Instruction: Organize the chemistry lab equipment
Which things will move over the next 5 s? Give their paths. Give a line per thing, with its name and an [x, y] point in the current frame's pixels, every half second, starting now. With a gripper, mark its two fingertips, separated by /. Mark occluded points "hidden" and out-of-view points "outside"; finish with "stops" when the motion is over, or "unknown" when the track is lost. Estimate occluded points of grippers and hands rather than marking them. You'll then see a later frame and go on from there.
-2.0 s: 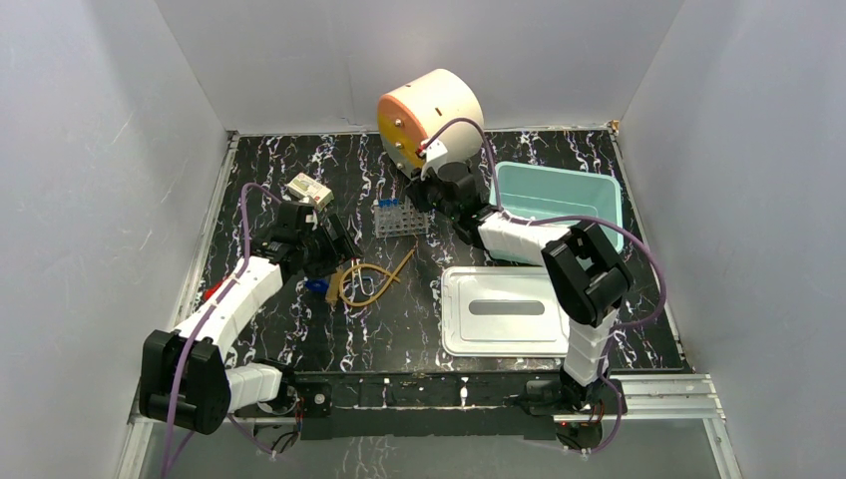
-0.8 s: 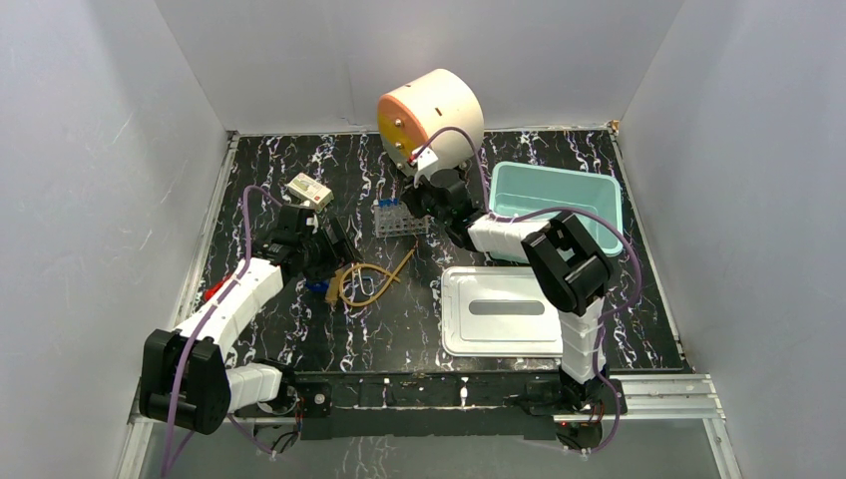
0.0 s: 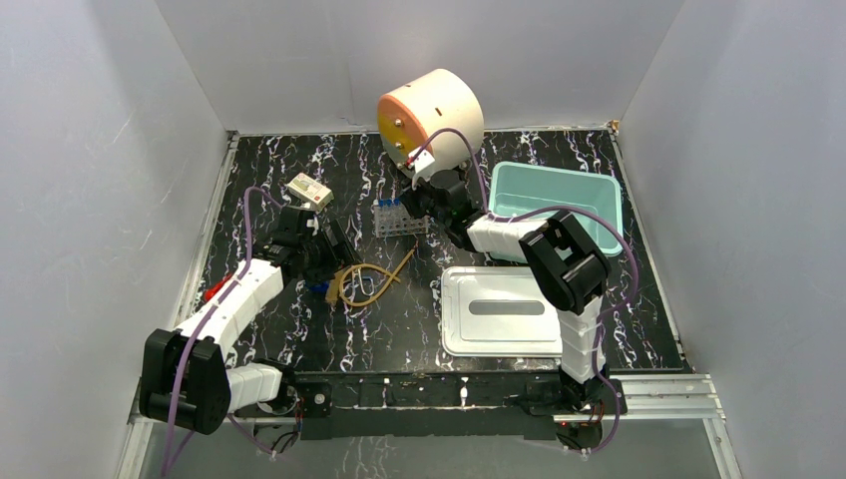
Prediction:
robot's left gripper: [336, 275]/[361, 262] [336, 275]/[361, 262] [336, 275]/[361, 262] [336, 277]/[361, 264] [336, 277]/[361, 264] [336, 277]/[361, 265] [336, 277]/[361, 264] [336, 274]/[361, 262] [338, 264]/[360, 253] [342, 276]/[355, 269] [341, 298]/[356, 292]
robot's right gripper: [400, 195]/[405, 192] [400, 199]/[406, 196] [400, 203]/[406, 199] [401, 204]/[407, 200] [402, 205]/[406, 201] [400, 205]/[406, 201] [398, 211]/[410, 201] [400, 199]/[418, 188] [422, 201]/[443, 196] [447, 221]/[466, 217] [454, 236]/[474, 231]

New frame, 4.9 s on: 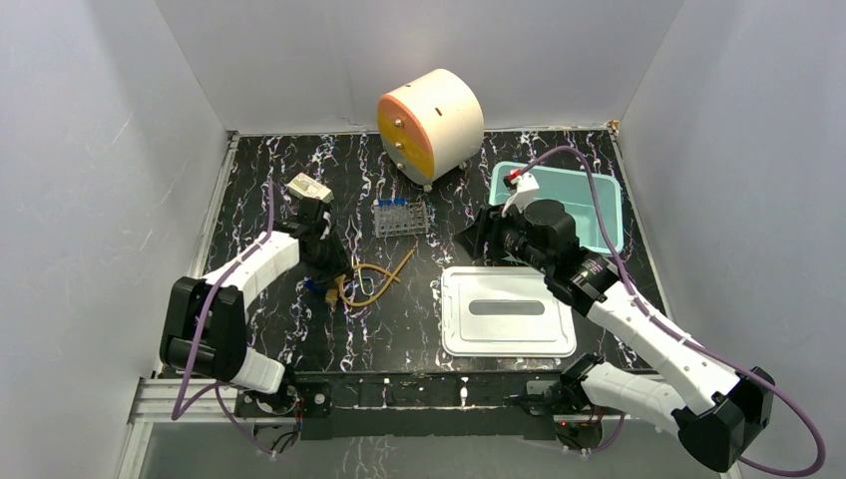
tan rubber tubing: [371, 281] [371, 281] [371, 281] [374, 281] [367, 261] [362, 244] [367, 241] [384, 242] [389, 234] [391, 227] [395, 218]
robot's left gripper: [341, 287]/[354, 281] [343, 301]/[359, 295] [346, 305]/[351, 302] [347, 292]/[347, 292] [344, 261]/[344, 261] [344, 226]/[344, 226] [352, 220]/[352, 220] [357, 219]/[357, 219] [364, 206]/[364, 206] [372, 196]/[372, 196] [352, 195]/[380, 197]
robot's right gripper: [456, 234]/[476, 230] [452, 236]/[472, 232] [452, 235]/[471, 231] [451, 236]/[471, 231] [442, 236]/[462, 231] [407, 221]/[430, 206] [382, 222]/[398, 202] [376, 232]/[392, 214] [370, 239]/[384, 221] [373, 230]/[378, 224] [380, 222]/[380, 222]

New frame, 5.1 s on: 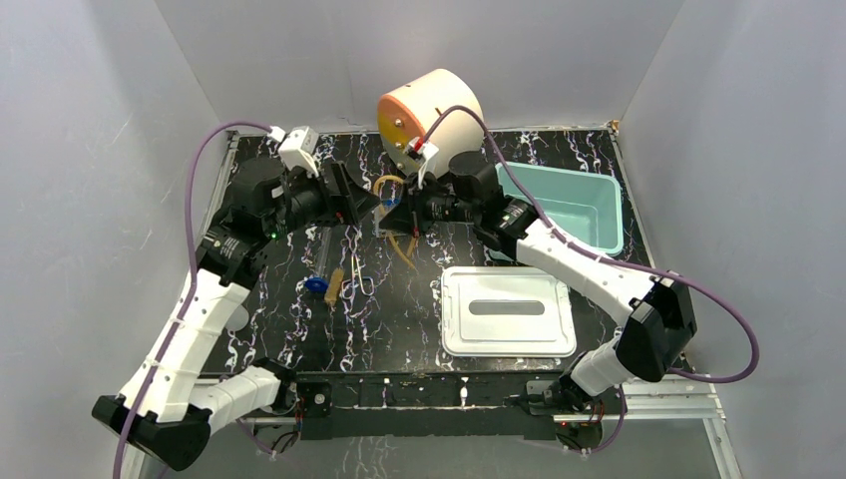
tan rubber tubing: [397, 214] [472, 175] [533, 175] [530, 211] [522, 217] [520, 218] [520, 218] hidden hidden hidden hidden
robot's left gripper: [350, 196]/[378, 197] [332, 225]/[362, 219] [337, 243]/[366, 236] [345, 247]/[373, 238] [345, 247]/[373, 239] [346, 251]/[374, 243] [344, 274]/[365, 268] [350, 266]/[363, 263] [351, 261]/[361, 259] [354, 260]/[358, 259] [357, 246]/[360, 246]
robot's right gripper: [381, 221]/[381, 221] [474, 144]/[474, 144] [529, 182]/[529, 182] [523, 204]/[523, 204] [519, 203]/[535, 214] [535, 184]/[558, 194] [464, 186]/[483, 185] [457, 204]/[476, 202] [457, 210]/[477, 208] stops

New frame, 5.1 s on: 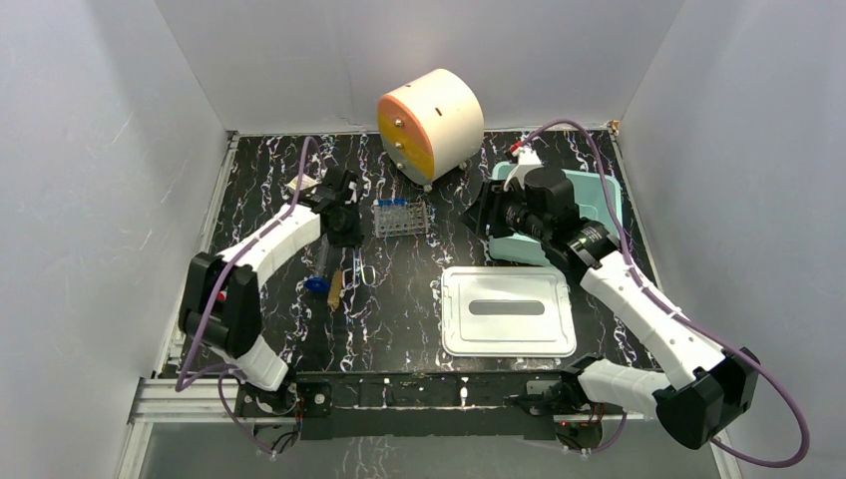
metal crucible tongs: [358, 261] [370, 253] [379, 250] [384, 248] [387, 244] [418, 213] [507, 180] [540, 196] [560, 209] [556, 216] [544, 213]
robot's left gripper: [357, 245]/[361, 245] [370, 248]/[373, 246] [376, 245]/[379, 243] [376, 243]/[379, 241] [363, 243]/[380, 232] [341, 215]/[368, 205] [342, 231]/[368, 221] [342, 242]/[368, 231] stops
robot's right gripper: [459, 216]/[479, 215] [401, 261]/[423, 255] [377, 265]/[398, 263] [373, 260]/[375, 260] [378, 266]/[379, 265] [429, 222]/[429, 222] [514, 185]/[514, 185] [554, 203]/[554, 202] [562, 213]/[562, 212] [553, 218]/[554, 218] [555, 211]/[555, 211]

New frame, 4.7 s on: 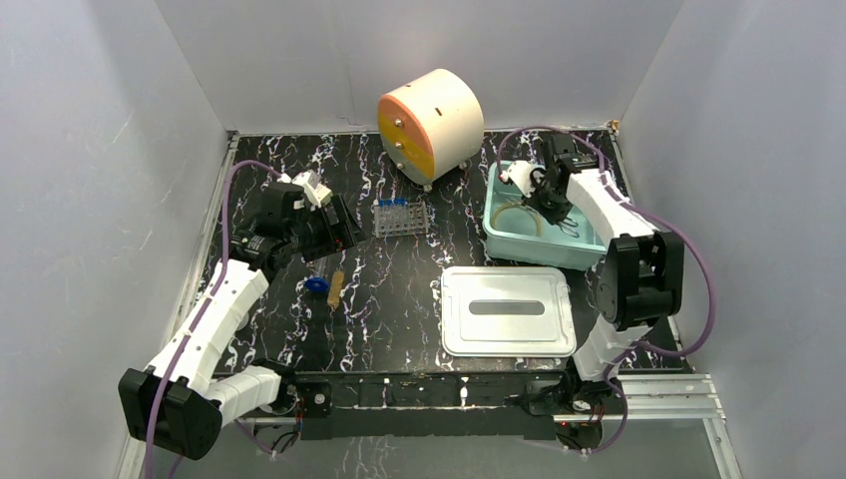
graduated cylinder with blue base: [320, 265] [320, 265] [320, 265] [320, 265] [320, 265] [320, 265] [320, 265] [320, 265] [323, 258] [332, 249] [369, 234]
robot's left gripper: [340, 247]/[367, 237] [340, 246]/[367, 236] [339, 246]/[366, 236] [339, 247]/[366, 237] [336, 250]/[364, 240] [318, 266]/[349, 256] [302, 269]/[327, 262] [316, 270]/[328, 267] [321, 272]/[326, 271] [341, 238]/[346, 237] [394, 235]/[397, 235]
robot's right gripper: [551, 221]/[552, 220] [555, 206]/[555, 206] [552, 206]/[553, 203] [555, 206]/[557, 202] [556, 196]/[571, 177] [536, 167]/[555, 158] [483, 194]/[494, 192] [461, 197]/[472, 195] [458, 196]/[469, 195] [452, 203]/[467, 202] [407, 210]/[426, 209]

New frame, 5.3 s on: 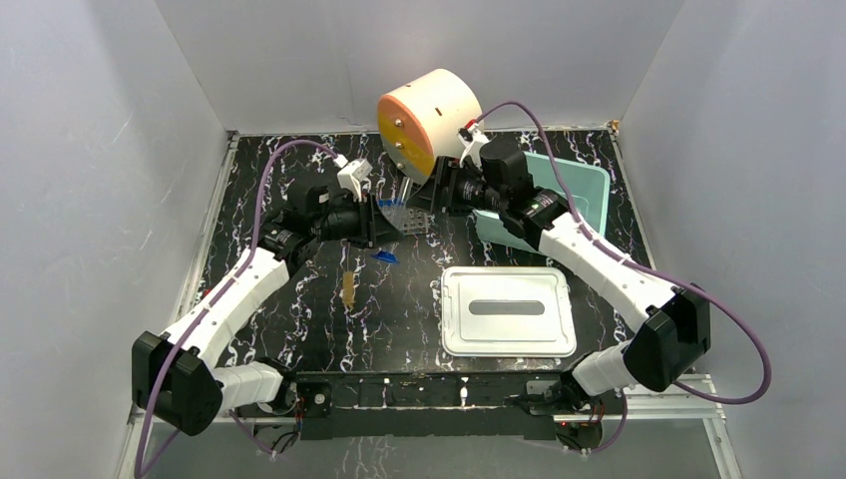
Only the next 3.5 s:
graduated cylinder with blue base: [394, 225] [398, 222] [400, 220] [412, 202] [467, 184] [531, 183] [543, 190] [542, 193]
robot's left gripper: [400, 235]/[404, 236] [405, 234]/[408, 235] [407, 231]/[410, 231] [396, 228]/[413, 229] [373, 218]/[396, 219] [366, 235]/[390, 234] [363, 239]/[387, 239] [363, 241]/[388, 240]
robot's right gripper: [408, 201]/[428, 202] [396, 196]/[412, 200] [394, 196]/[402, 199] [403, 191]/[410, 192] [464, 135]/[474, 132] [529, 156]/[537, 150] [542, 174]/[549, 166] [534, 205]/[538, 197]

